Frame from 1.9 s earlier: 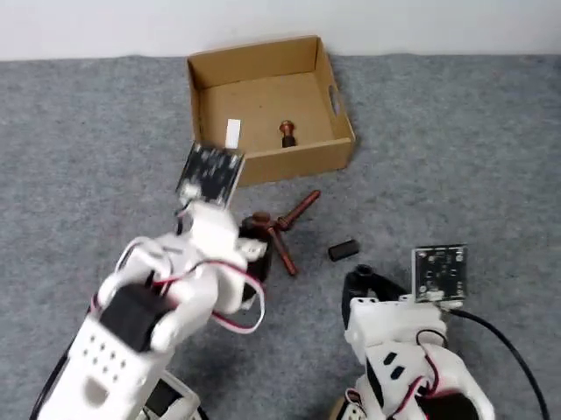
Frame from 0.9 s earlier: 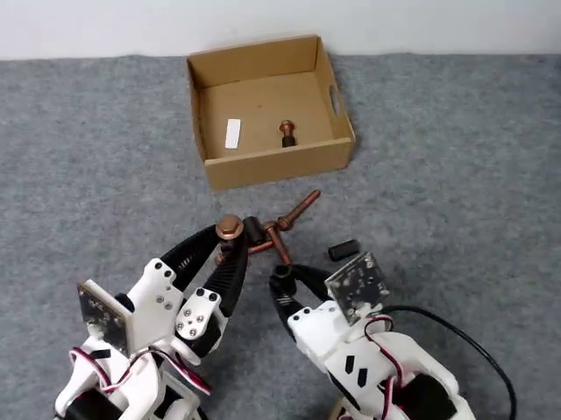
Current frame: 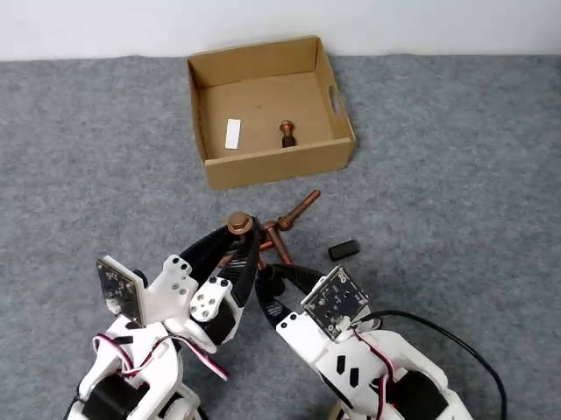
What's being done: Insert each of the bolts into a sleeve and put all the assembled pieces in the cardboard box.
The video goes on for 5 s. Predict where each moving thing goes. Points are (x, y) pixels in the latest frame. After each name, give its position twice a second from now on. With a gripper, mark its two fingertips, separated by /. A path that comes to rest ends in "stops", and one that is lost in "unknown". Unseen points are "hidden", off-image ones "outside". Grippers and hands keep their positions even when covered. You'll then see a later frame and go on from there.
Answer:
copper bolt: (248, 241) (263, 260) (266, 271) (266, 278) (268, 281) (296, 263) (329, 203) (305, 114) hidden hidden hidden
black sleeve: (271, 280) (272, 281) (272, 283) (271, 284) (271, 285) (297, 267) (328, 207) (305, 117) hidden hidden hidden
left gripper: (231, 228)/(253, 232) (248, 252)/(267, 258) (253, 263)/(273, 271) (254, 264)/(276, 275) (251, 260)/(275, 274) (220, 243)/(229, 250) (160, 254)/(168, 259) (151, 267)/(159, 270) stops
right gripper: (260, 282)/(278, 269) (261, 283)/(279, 269) (262, 285)/(280, 271) (261, 286)/(280, 272) (262, 286)/(280, 271) (287, 265)/(308, 254) (316, 205)/(340, 202) (292, 116)/(316, 114) (295, 121)/(317, 119) (303, 141)/(323, 140) (310, 164)/(330, 161)

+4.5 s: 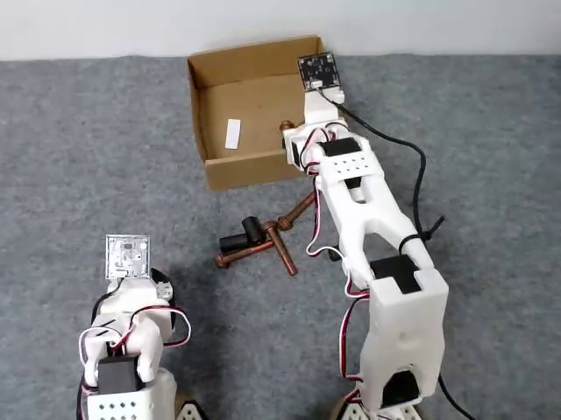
black sleeve: (344, 250) (344, 250) (344, 250) (344, 250) (344, 250) (344, 250) hidden (330, 257) (327, 267) (325, 273) (325, 271)
right gripper: (302, 140)/(323, 138) (310, 163)/(330, 159) (317, 186)/(337, 181) (335, 216)/(358, 207) (349, 254)/(359, 236) (342, 261)/(347, 239) (337, 263)/(343, 242) (334, 267)/(340, 247) (329, 274)/(335, 256) (324, 281)/(332, 264) (324, 279)/(333, 264)

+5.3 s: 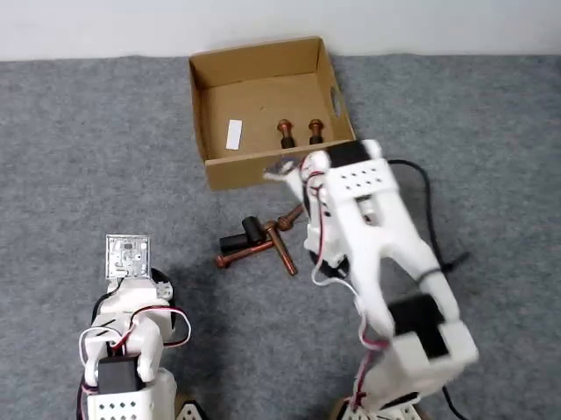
black sleeve: (325, 263) hidden hidden (427, 277) (430, 290) (433, 286) (434, 286) (434, 285) (434, 285) (434, 285) (428, 284)
left gripper: (151, 269)/(159, 271) (148, 264)/(156, 267) (139, 254)/(148, 256) (180, 254)/(202, 256) (228, 228)/(253, 229) (257, 233)/(281, 233) (263, 240)/(288, 238) (268, 243)/(288, 241) (269, 241)/(285, 241) (269, 240)/(284, 240) (283, 255)/(306, 255)
right gripper: (324, 273)/(334, 257) (368, 259)/(383, 256) (408, 269)/(427, 275) (415, 274)/(436, 283) (416, 285)/(438, 296) (418, 283)/(440, 295) (419, 282)/(441, 294) (419, 282)/(441, 294) (419, 282)/(441, 294) (419, 282)/(441, 294) (413, 281)/(435, 293)

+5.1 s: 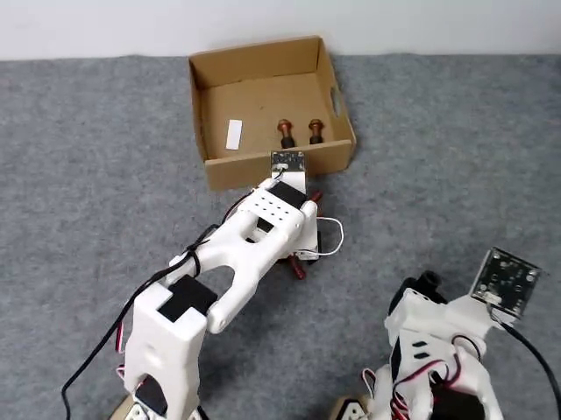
black sleeve: (426, 283) (426, 283) (426, 283) (421, 283) (402, 281) (355, 281) (304, 289) (275, 295) (276, 286) (278, 282) (277, 279)
copper bolt: (290, 254) (281, 254) (272, 255) (269, 255) (266, 251) (242, 249) (228, 242) (254, 246) (262, 248) (260, 250) (257, 251)
left gripper: (287, 259)/(311, 258) (271, 251)/(294, 250) (262, 245)/(281, 245) (261, 240)/(277, 241) (256, 234)/(275, 236) (232, 239)/(252, 245) (215, 228)/(236, 236) (237, 232)/(258, 240) (243, 237)/(264, 246) (240, 239)/(261, 248) (236, 241)/(257, 250)
right gripper: (411, 281)/(434, 292) (411, 281)/(434, 292) (411, 281)/(434, 292) (407, 281)/(430, 291) (389, 282)/(411, 289) (343, 285)/(365, 287) (293, 296)/(314, 290) (265, 301)/(284, 289) (266, 291)/(285, 280) (267, 287)/(286, 275) (267, 284)/(285, 271)

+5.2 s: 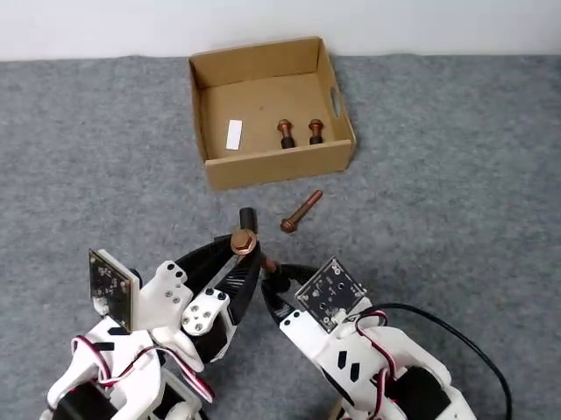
black sleeve: (277, 278) (277, 277) (277, 279) (276, 287) (293, 253) (310, 219) (295, 149) hidden hidden hidden hidden
copper bolt: (256, 252) (258, 255) (270, 272) (276, 282) (293, 248) (310, 214) (298, 136) (308, 114) (304, 129) hidden (304, 139)
left gripper: (235, 241)/(256, 250) (238, 245)/(259, 253) (255, 266)/(274, 275) (260, 263)/(285, 291) (221, 265)/(238, 280) (181, 267)/(190, 270) (164, 267)/(172, 270) (164, 267)/(172, 270) (164, 267)/(172, 270) (152, 265)/(160, 267) (149, 265)/(157, 267)
right gripper: (266, 283)/(285, 270) (266, 283)/(285, 269) (266, 284)/(286, 269) (266, 285)/(286, 268) (281, 251)/(304, 240) (296, 216)/(322, 213) (284, 139)/(309, 138) (296, 123)/(317, 122) (293, 139)/(317, 137) (284, 142)/(309, 139) (256, 186)/(279, 180)

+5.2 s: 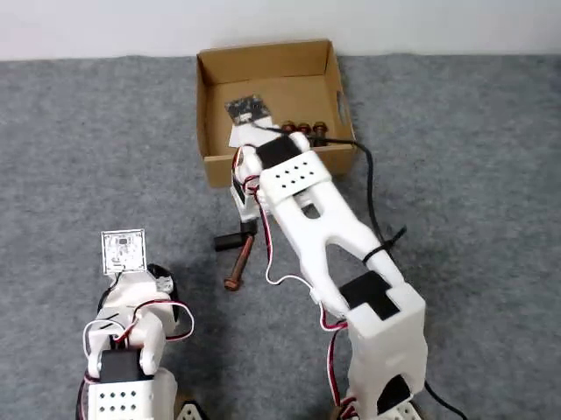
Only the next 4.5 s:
black sleeve: (248, 221) hidden hidden hidden hidden hidden (405, 263) (408, 280) stops
left gripper: (149, 265)/(157, 267) (149, 265)/(157, 267) (149, 265)/(157, 267) (149, 265)/(157, 267) (151, 254)/(167, 254) (151, 245)/(172, 246) (174, 245)/(199, 249) (207, 266)/(234, 272) (216, 267)/(241, 275) (226, 269)/(247, 278)
right gripper: (243, 207)/(266, 200) (241, 218)/(262, 212) (239, 224)/(258, 219) (230, 185)/(251, 180) (282, 163)/(304, 161) (350, 212)/(372, 214) (392, 264)/(415, 270) (394, 284)/(418, 291) stops

